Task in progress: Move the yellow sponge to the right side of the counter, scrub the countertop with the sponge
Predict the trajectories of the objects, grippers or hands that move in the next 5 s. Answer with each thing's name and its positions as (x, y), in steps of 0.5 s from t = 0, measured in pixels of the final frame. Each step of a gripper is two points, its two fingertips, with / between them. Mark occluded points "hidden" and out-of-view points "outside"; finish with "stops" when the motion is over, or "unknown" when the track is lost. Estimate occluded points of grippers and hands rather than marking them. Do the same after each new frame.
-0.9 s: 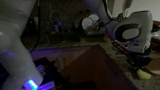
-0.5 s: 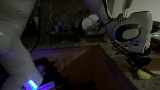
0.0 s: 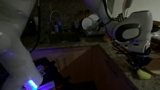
yellow sponge: (142, 73) (128, 53) (115, 50) (112, 52) (116, 57) (126, 67) (131, 69) (125, 63) (116, 54) (112, 51) (112, 52)
gripper: (137, 71)/(140, 71) (127, 53)/(128, 52) (109, 50)/(110, 49) (109, 52)/(111, 52) (112, 57)/(114, 56) (124, 66)/(126, 65) (129, 71)/(132, 71) (120, 60)/(121, 59) (114, 55)/(115, 54) (110, 52)/(111, 51) (111, 53)/(111, 52)

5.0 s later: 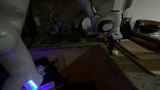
yellow sponge: (112, 52) (121, 61) (135, 75) (134, 72) (125, 63) (116, 55) (118, 55) (119, 56) (122, 57) (126, 63) (126, 64)
gripper: (111, 53)/(111, 52) (118, 59)/(119, 59) (131, 75)/(133, 74) (130, 71)/(132, 70) (123, 63)/(124, 62) (114, 55)/(114, 54) (100, 47)/(100, 46) (107, 48)/(107, 47) (120, 59)/(121, 58) (124, 63)/(125, 62) (122, 64)/(128, 61)

